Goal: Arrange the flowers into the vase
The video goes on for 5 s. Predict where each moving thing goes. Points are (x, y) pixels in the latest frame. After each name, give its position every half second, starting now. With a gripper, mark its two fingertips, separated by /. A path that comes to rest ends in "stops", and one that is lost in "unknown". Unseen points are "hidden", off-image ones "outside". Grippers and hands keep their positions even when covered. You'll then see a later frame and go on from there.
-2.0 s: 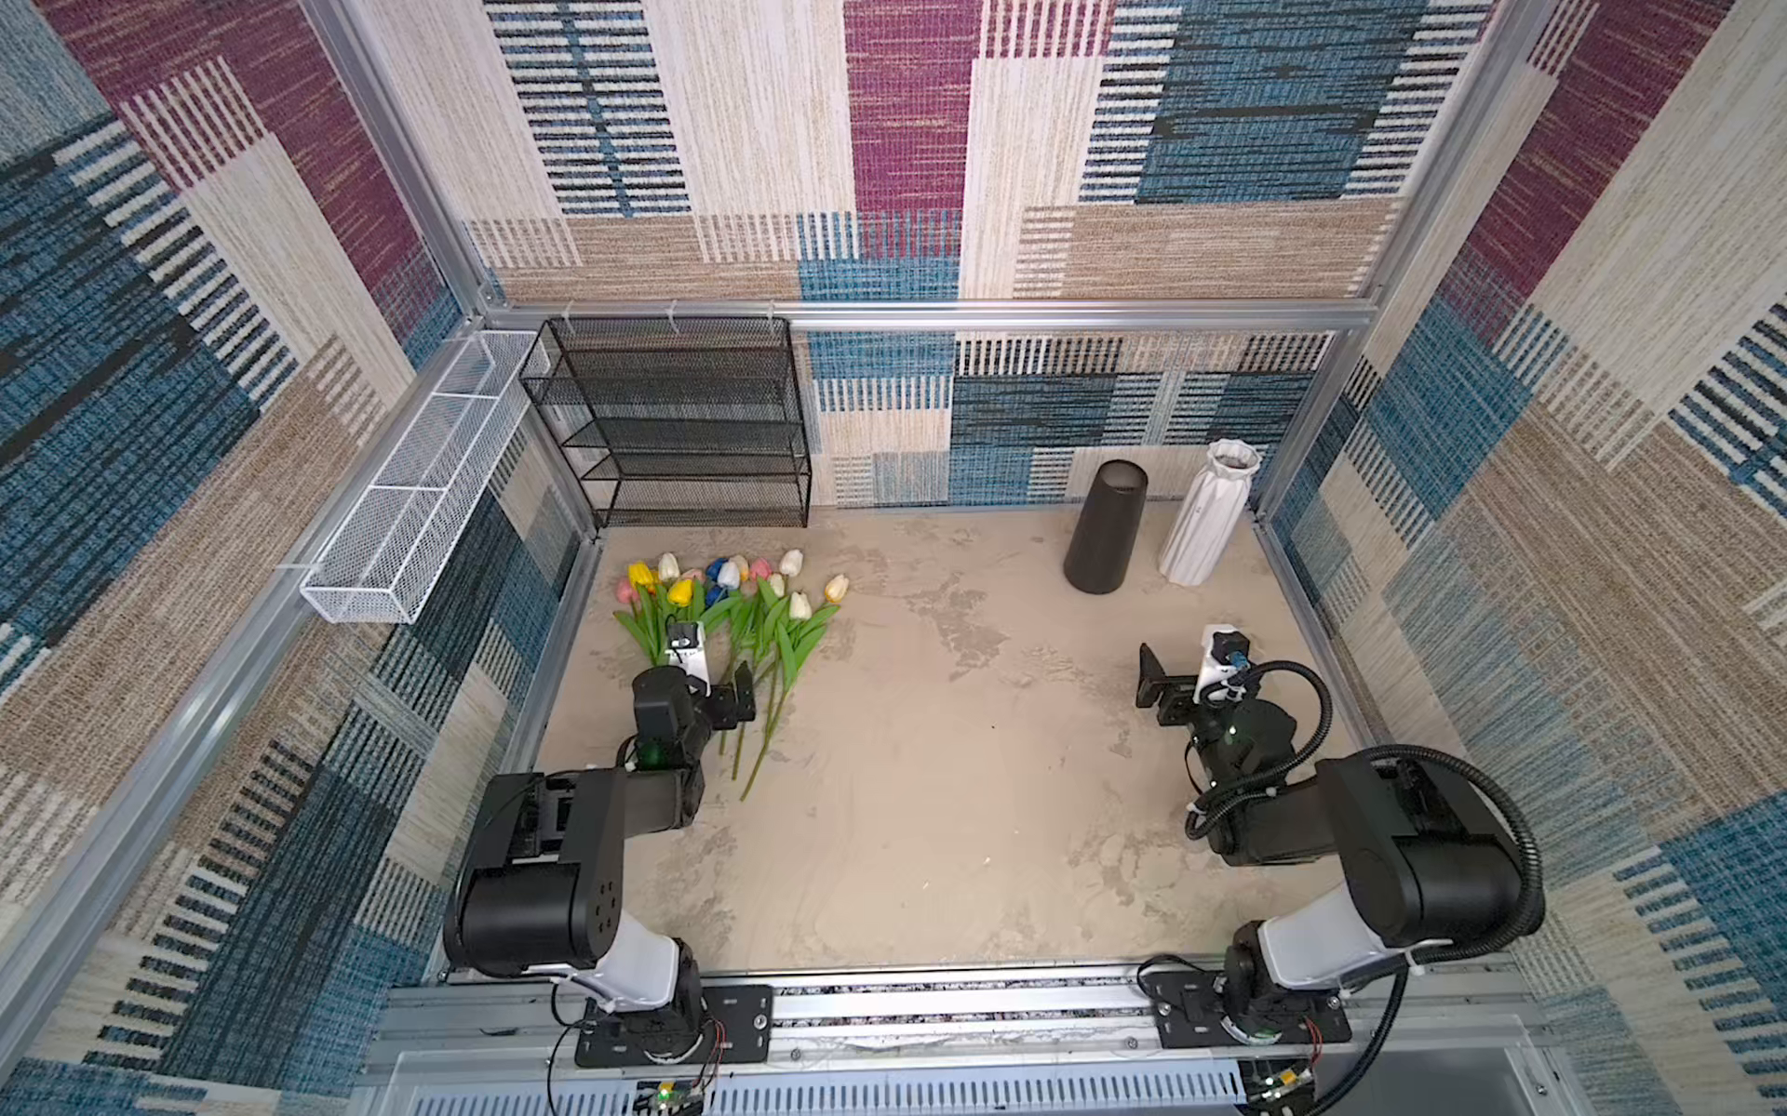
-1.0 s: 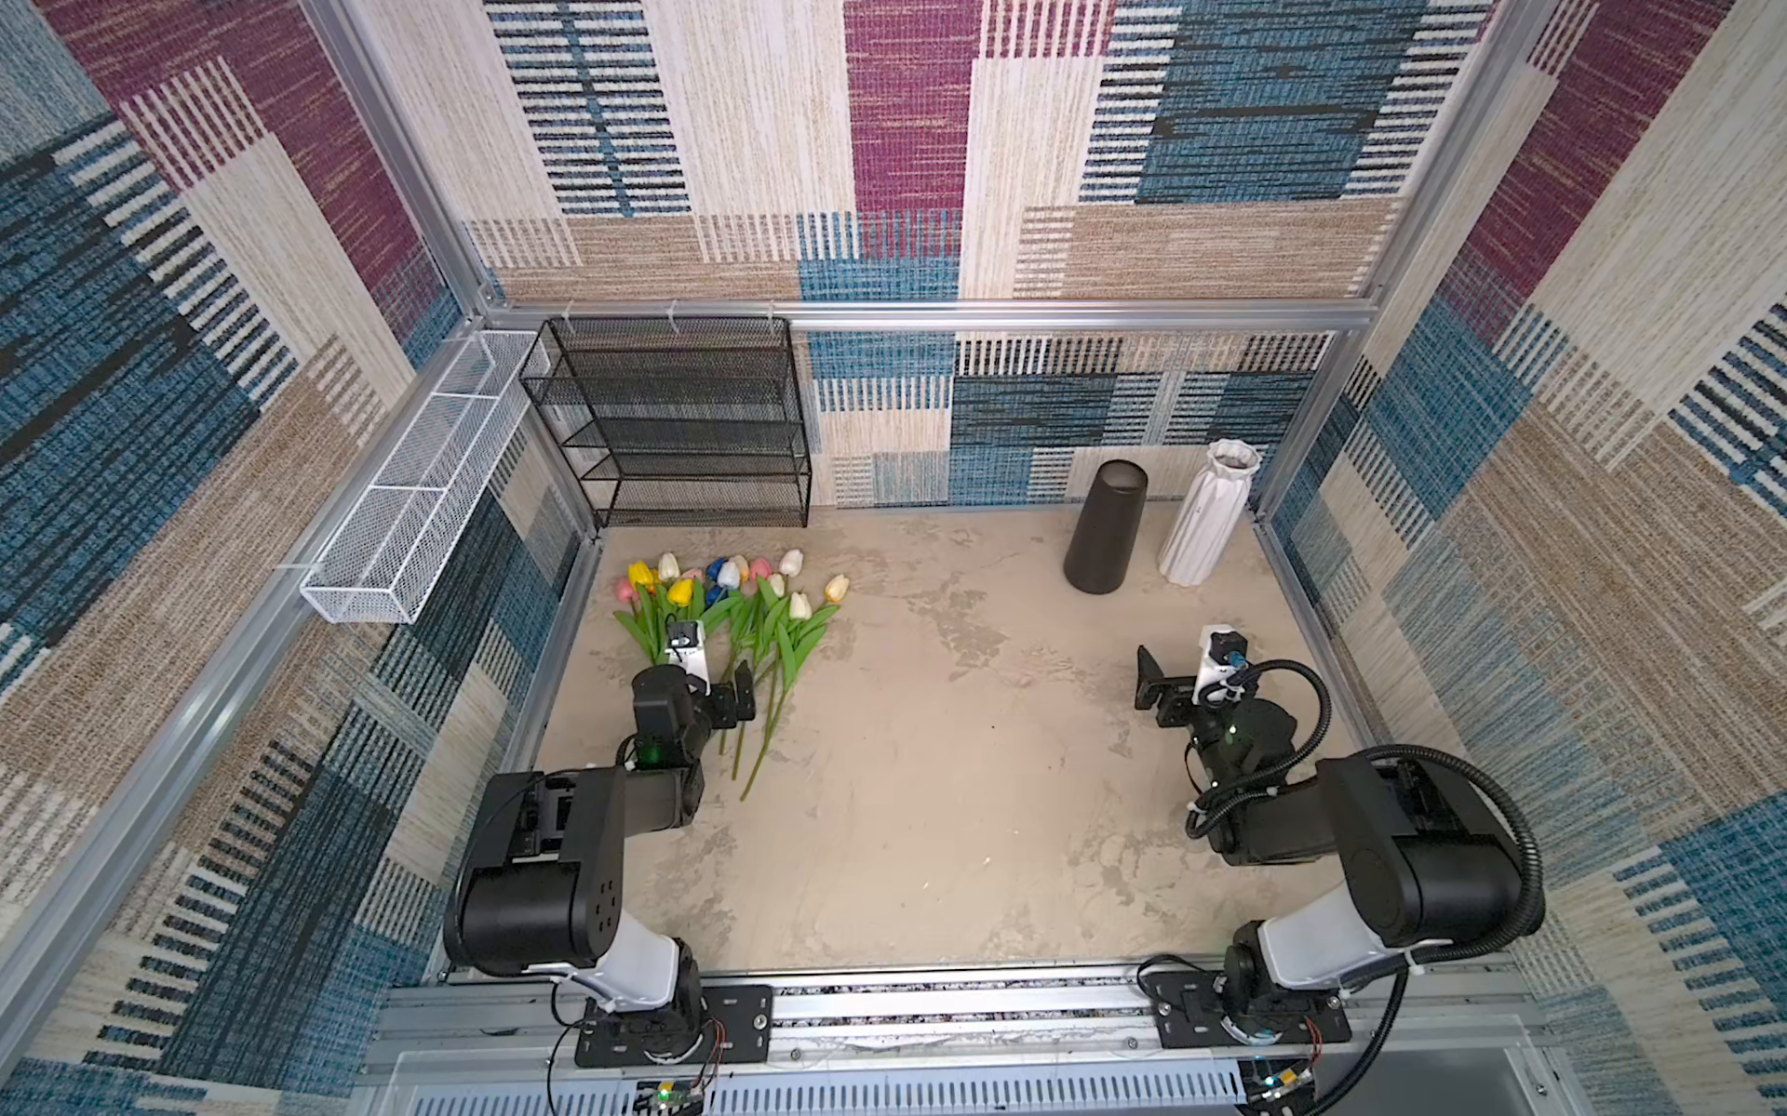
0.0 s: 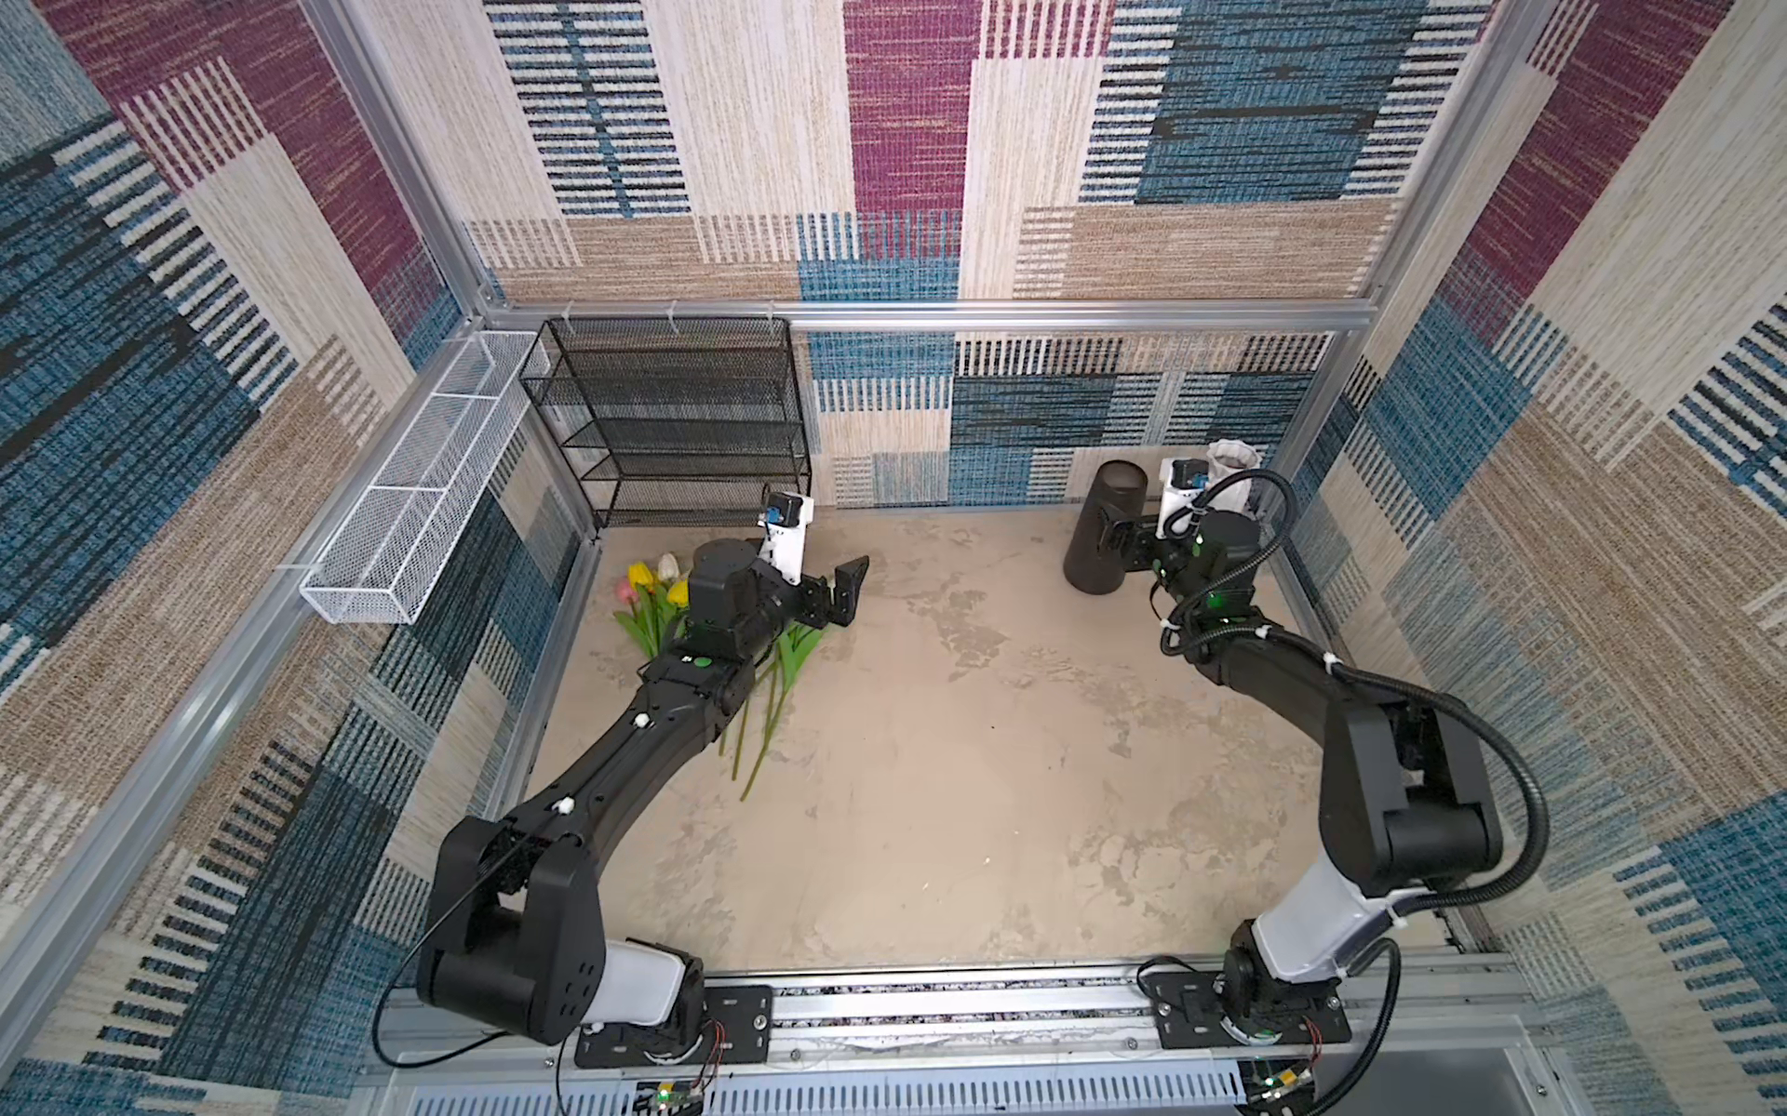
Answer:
dark tapered vase: (1106, 527) (1105, 527) (1099, 523) (1100, 521) (1095, 540) (1076, 578) (969, 634) (936, 648) stops
robot's left gripper: (799, 540)/(864, 560) (802, 559)/(866, 582) (796, 556)/(861, 578) (789, 555)/(856, 577) (786, 559)/(853, 580) (774, 566)/(843, 584) (736, 576)/(805, 580) (732, 595)/(800, 597) (732, 608)/(797, 608) (741, 640)/(790, 640) (699, 649)/(724, 644)
robot's right gripper: (1097, 504)/(1162, 498) (1089, 497)/(1152, 498) (1083, 481)/(1145, 477) (1081, 483)/(1139, 477) (1084, 496)/(1137, 488) (1057, 550)/(1103, 526) (931, 634)/(957, 583) (903, 646)/(924, 594) (906, 630)/(939, 570) (941, 590)/(986, 530) (985, 588)/(1040, 538)

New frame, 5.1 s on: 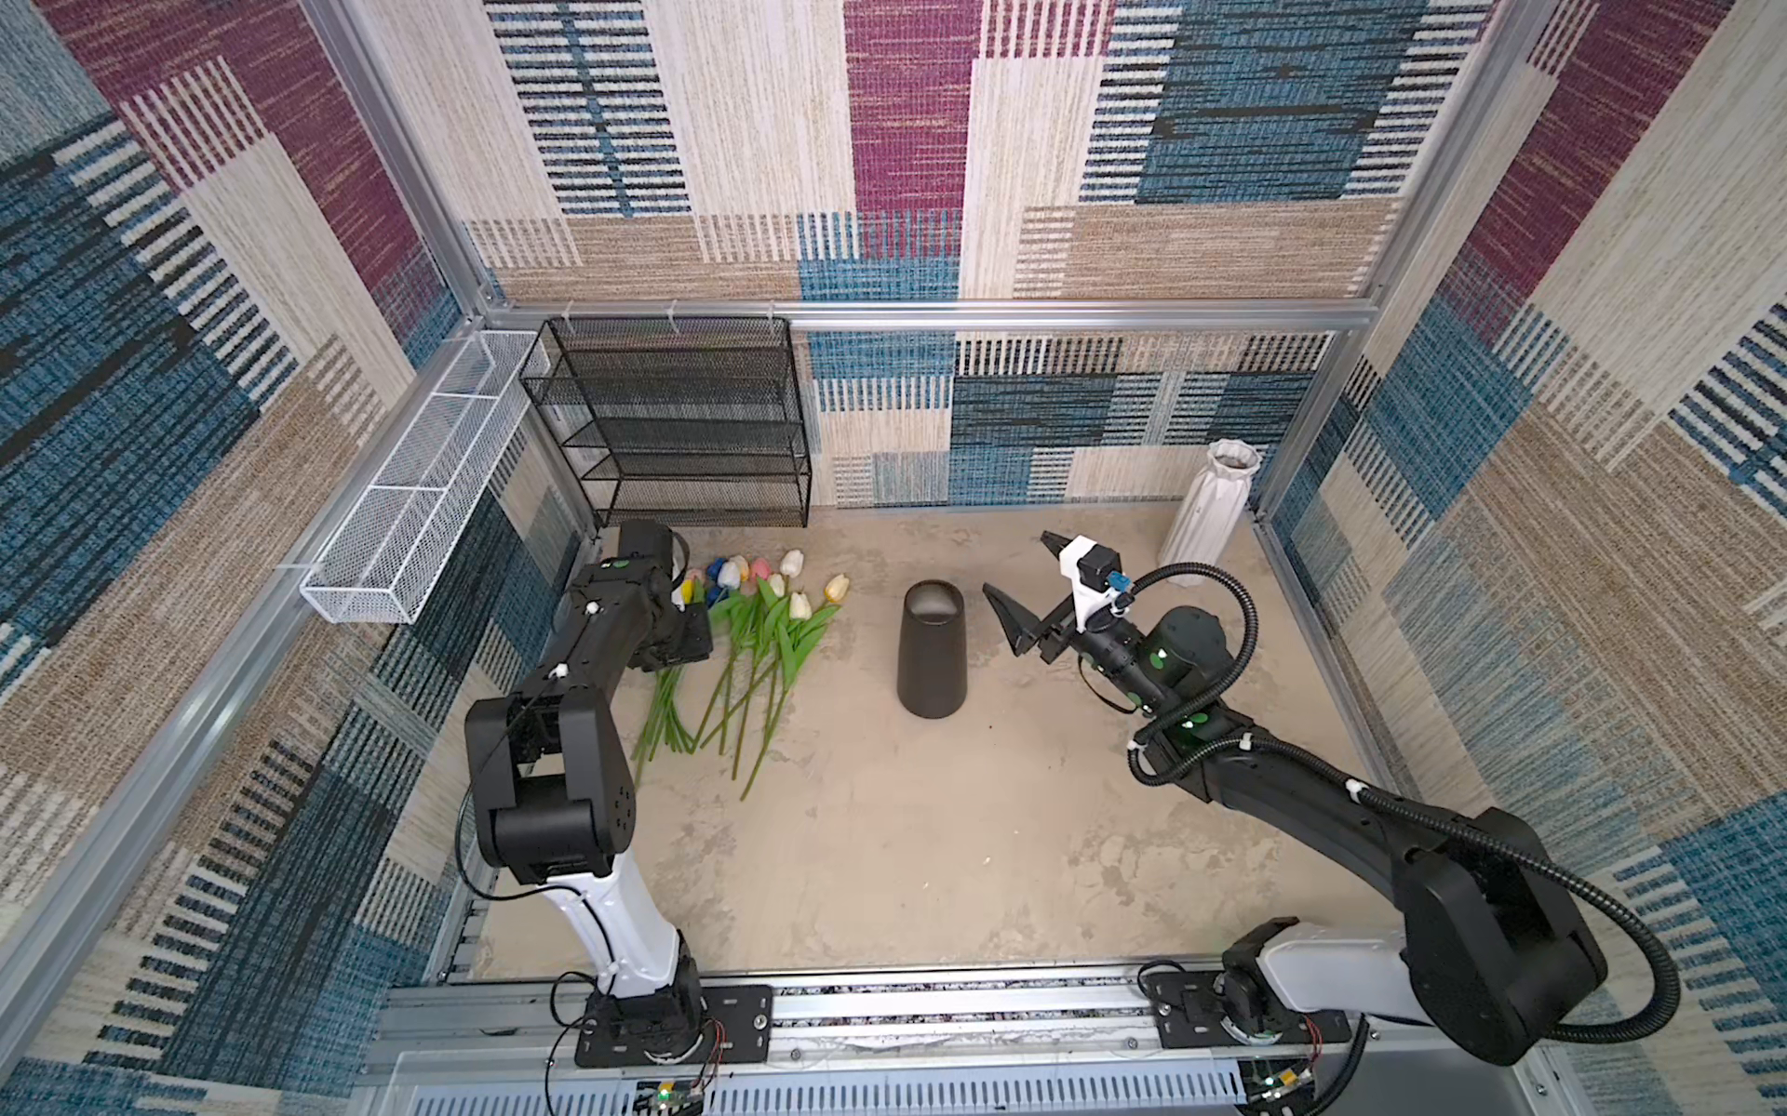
yellow tulip: (670, 664) (670, 664) (670, 664) (670, 664) (670, 664) (670, 664) (670, 664) (670, 664) (704, 662) (756, 664) (775, 695)
robot's left gripper: (675, 659)/(703, 653) (661, 694)/(685, 689) (638, 701)/(665, 693) (667, 687)/(671, 686) (668, 689)/(670, 688) (668, 665)/(689, 660) (676, 670)/(677, 670) (663, 676)/(687, 672) (673, 654)/(675, 654) (738, 656)/(747, 655) (757, 676)/(776, 674)

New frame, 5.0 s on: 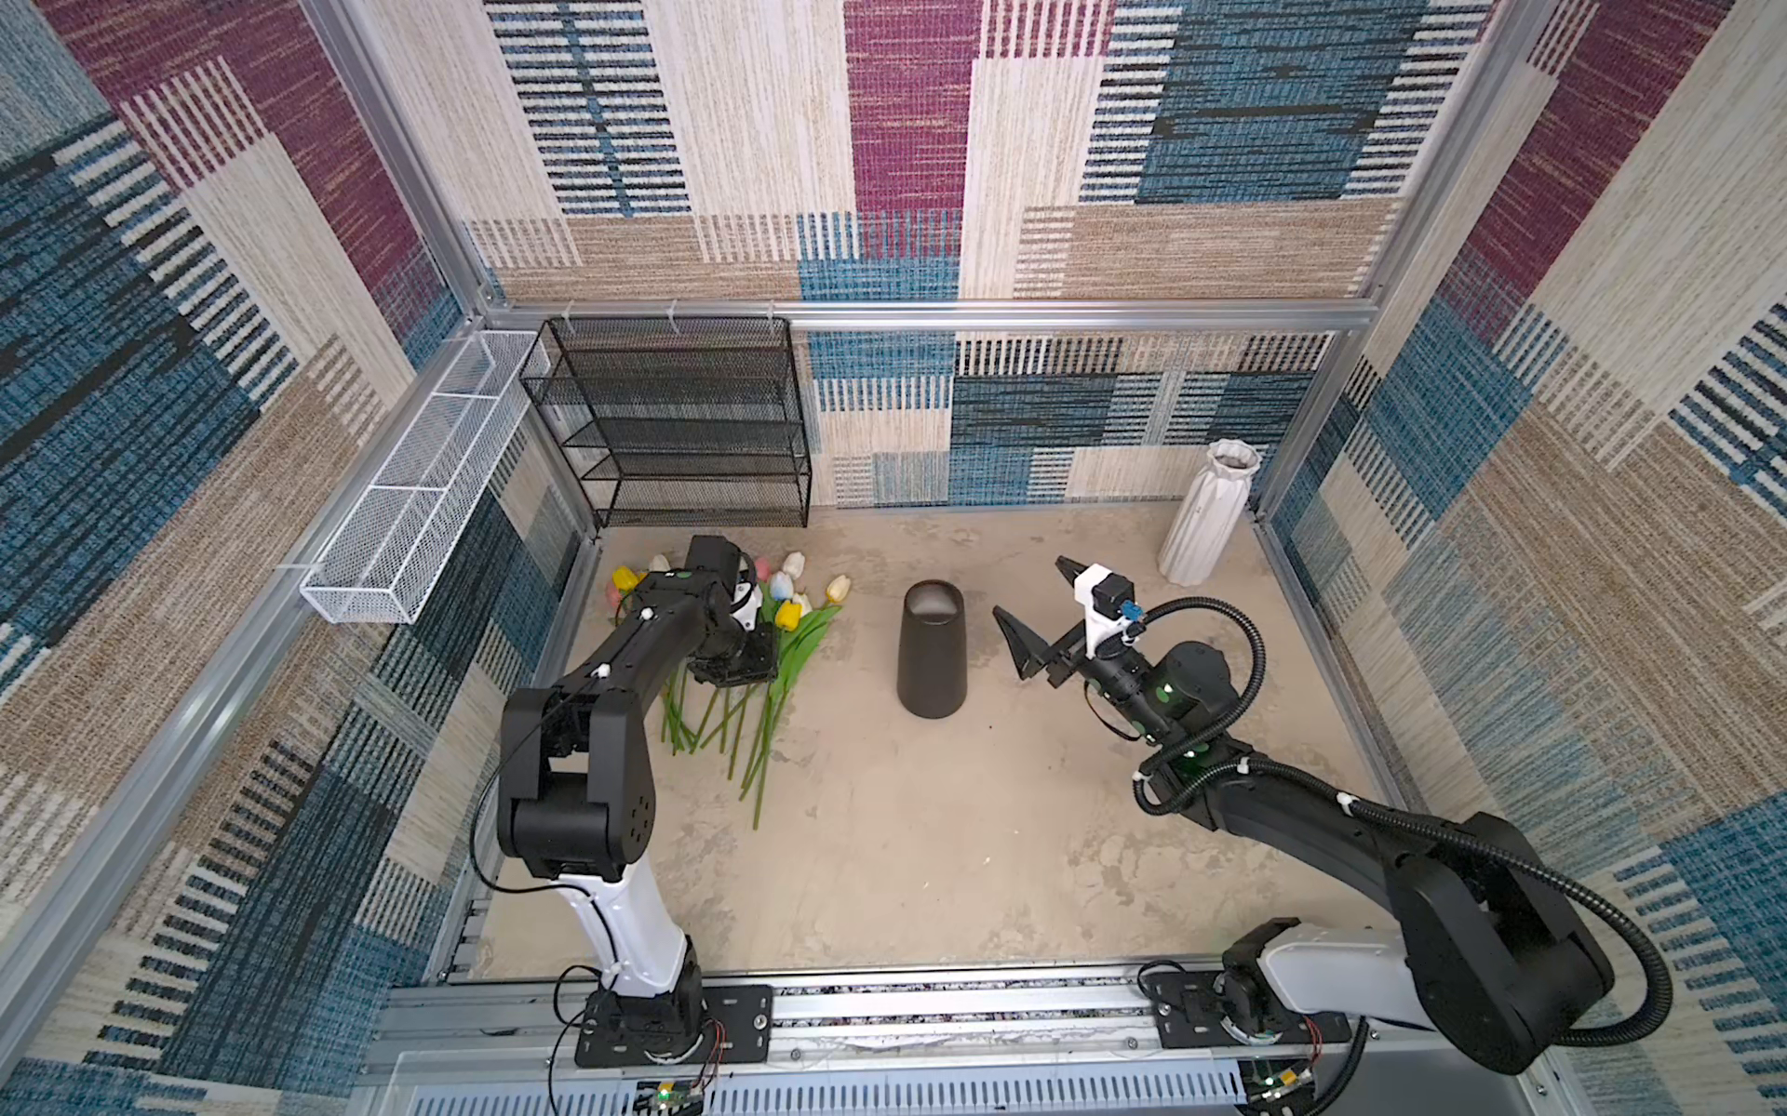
yellow tulip: (776, 697) (776, 697) (774, 689) (787, 616) (821, 483) (894, 457) (939, 485) (951, 579) stops
robot's left gripper: (758, 678)/(778, 676) (769, 701)/(790, 700) (773, 707)/(780, 707) (764, 665)/(768, 665) (833, 528)/(836, 529) (936, 498)/(939, 500) (942, 523)/(944, 525) (933, 552)/(951, 568) (843, 575)/(888, 601) (666, 669)/(703, 661) (673, 661)/(698, 658)
robot's right gripper: (996, 609)/(1056, 562) (993, 608)/(1053, 561) (996, 611)/(1056, 563) (996, 610)/(1056, 562) (999, 591)/(1061, 541) (1015, 607)/(1078, 555) (1022, 613)/(1087, 558) (1021, 633)/(1083, 577) (1026, 639)/(1086, 586) (1012, 692)/(1061, 642) (1001, 709)/(1047, 656)

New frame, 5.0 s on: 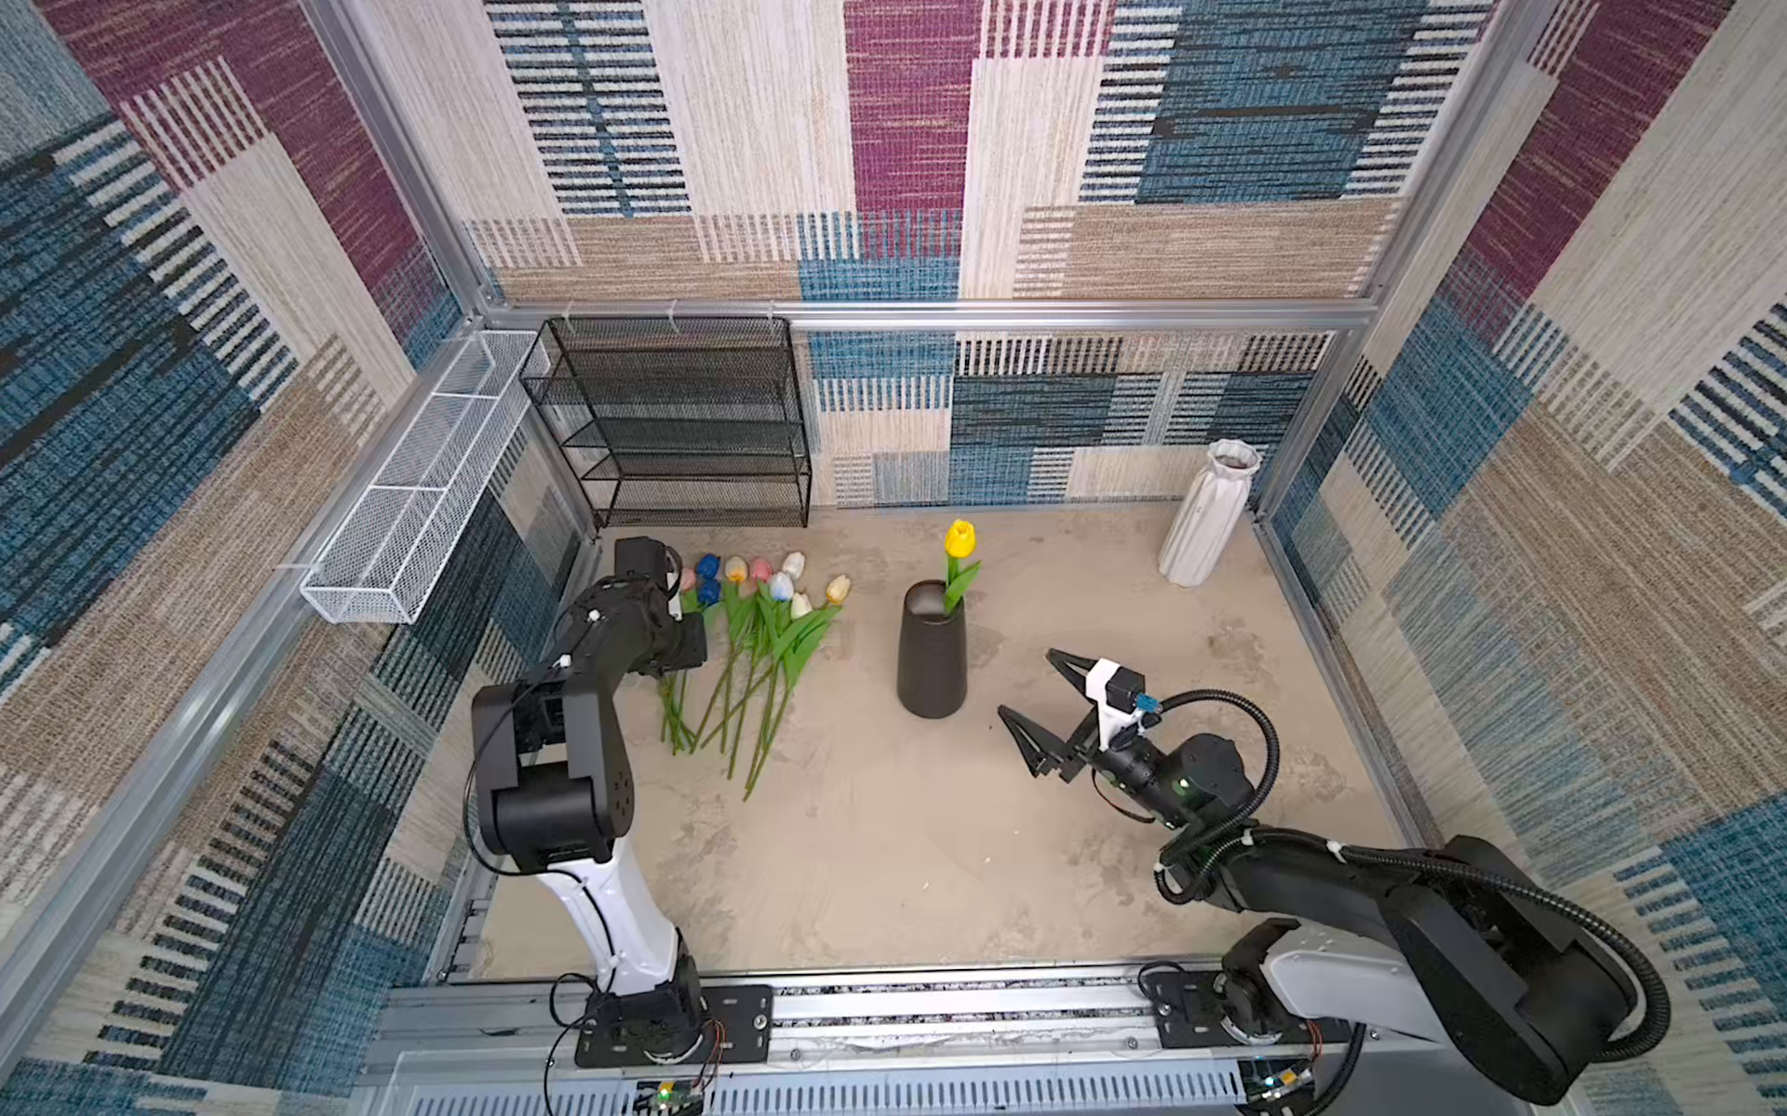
blue tulip: (701, 639) (701, 639) (701, 639) (701, 639) (701, 639) (701, 634) (731, 582) (831, 499) (915, 460) (925, 497) (927, 547)
robot's left gripper: (672, 660)/(696, 656) (687, 671)/(703, 669) (701, 651)/(701, 651) (692, 652)/(714, 649) (700, 675)/(721, 673) (707, 668)/(710, 667) (719, 630)/(721, 629) (865, 535)/(866, 536) (921, 498)/(922, 499) (930, 540)/(931, 541) (913, 559)/(931, 573)

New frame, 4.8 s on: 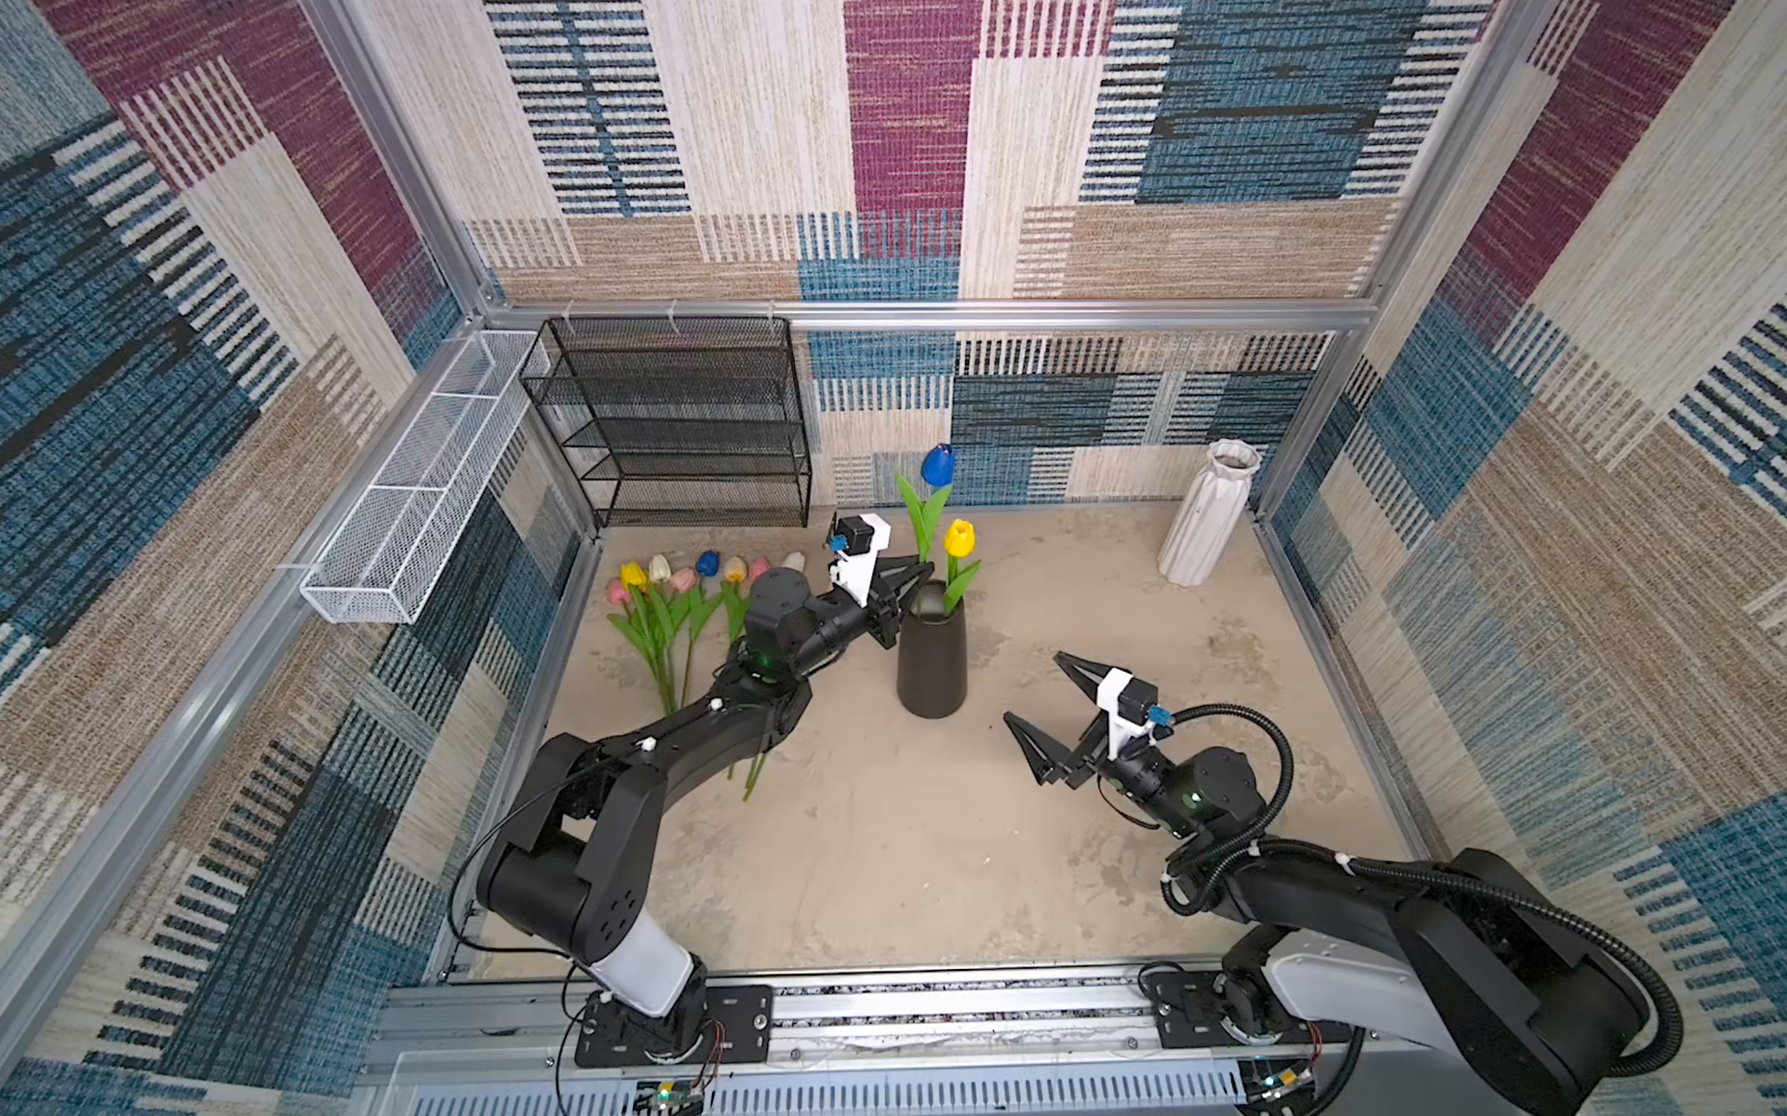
blue tulip: (930, 527) (922, 577) (919, 597) stops
yellow tulip: (653, 644) (653, 644) (653, 644) (653, 644) (653, 644) (644, 638) (638, 620) (643, 559) (766, 502) (887, 469) (921, 474)
pink tulip: (648, 653) (648, 653) (648, 653) (648, 653) (648, 653) (639, 646) (632, 629) (636, 558) (766, 479) (895, 441) (928, 449)
orange tulip: (659, 650) (659, 650) (659, 650) (659, 650) (659, 650) (650, 641) (648, 626) (655, 557) (786, 492) (910, 460) (941, 466)
pale pink tulip: (667, 636) hidden hidden (667, 636) (667, 636) (658, 634) (656, 629) (663, 563) (799, 500) (926, 470) (956, 475)
robot's left gripper: (924, 560)/(933, 567) (871, 573)/(900, 593) (654, 599)/(692, 589) (633, 669)/(662, 658) (650, 686)/(669, 679) (648, 678)/(653, 676) (638, 673)/(643, 671) (646, 627)/(652, 626) (785, 556)/(790, 558) (930, 520)/(934, 524) (938, 519)/(942, 522)

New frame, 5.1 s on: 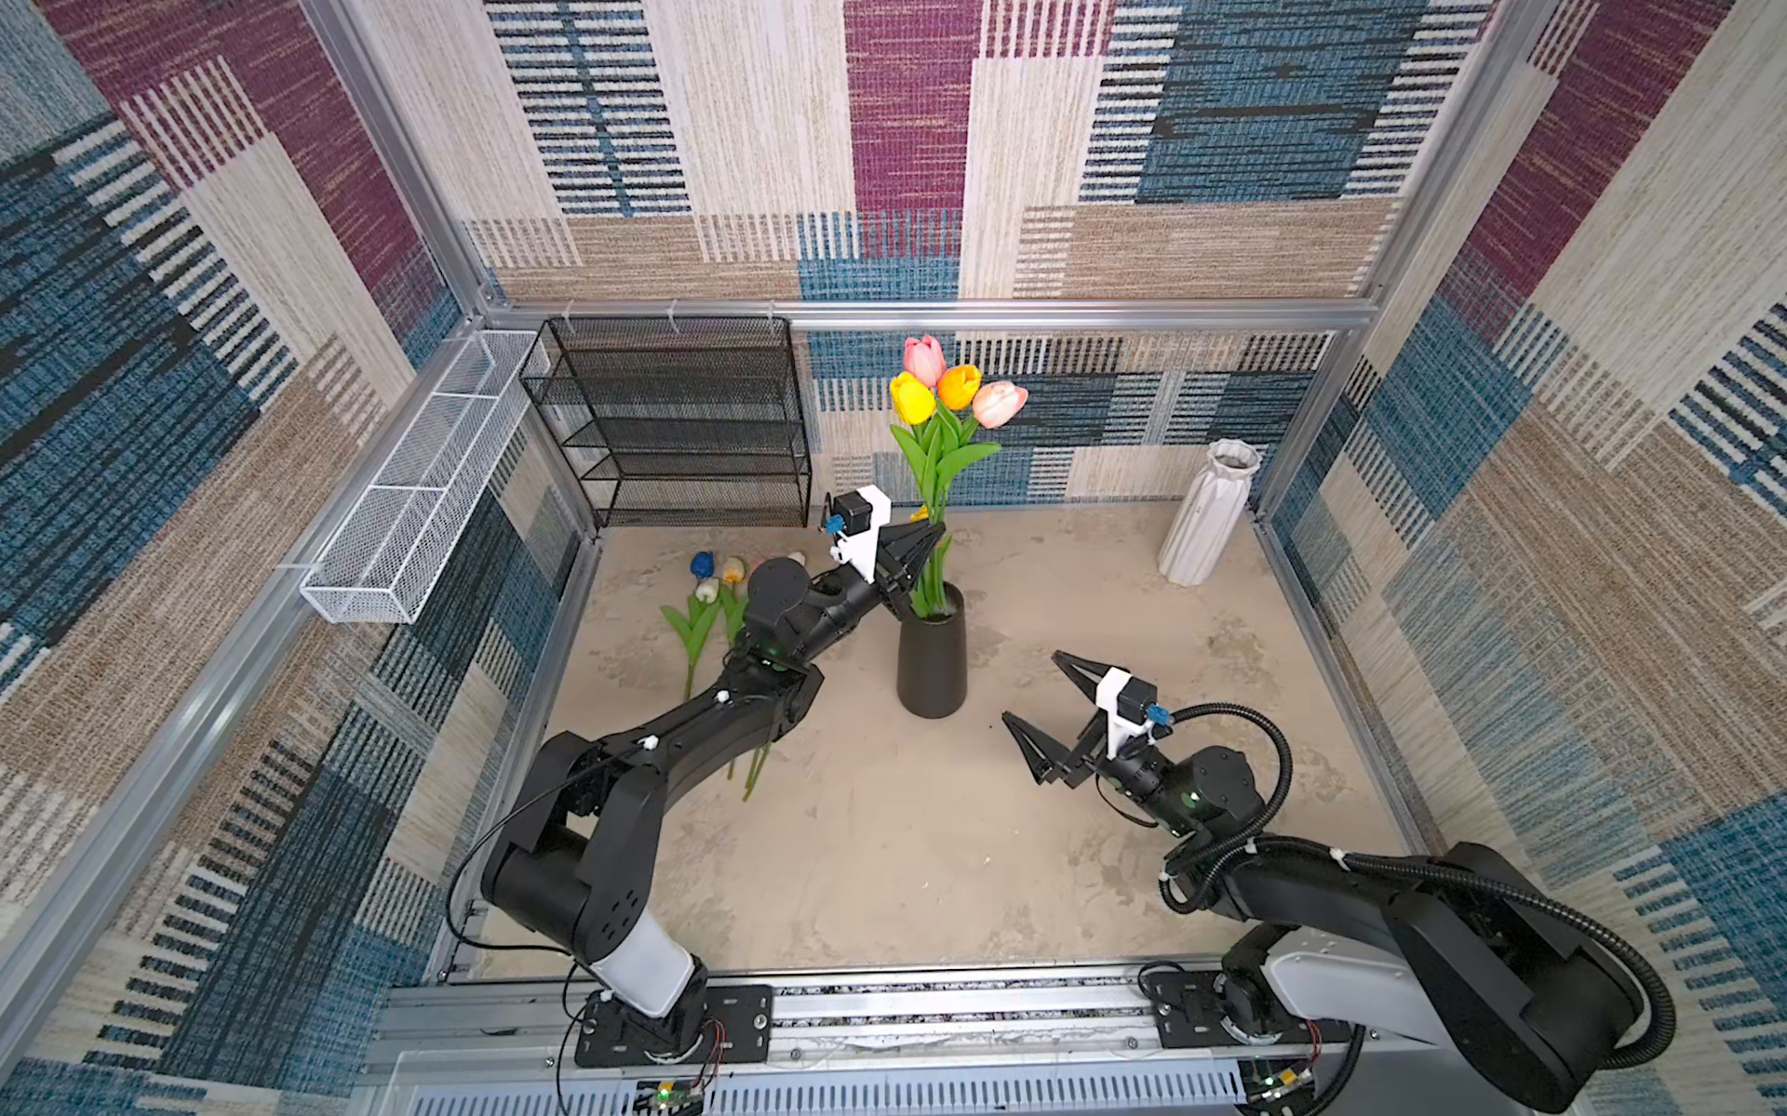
yellow tulip: (924, 477) (936, 491) (946, 506) (938, 595) stops
pink tulip: (930, 452) (939, 466) (949, 483) (948, 567) stops
orange tulip: (944, 469) (953, 483) (963, 500) (952, 587) stops
pale pink tulip: (958, 477) (967, 493) (977, 511) (973, 606) stops
white tulip: (692, 658) (692, 658) (692, 658) (692, 658) (692, 658) (692, 658) (692, 658) (692, 658) (692, 658) (696, 645) (701, 622)
robot's left gripper: (939, 522)/(943, 526) (947, 535)/(950, 539) (953, 552)/(957, 556) (944, 552)/(962, 567) (909, 546)/(962, 592) (791, 574)/(854, 603) (670, 668)/(700, 660) (682, 692)/(694, 690) (682, 689)/(694, 687) (686, 680)/(687, 680) (710, 659)/(711, 659)

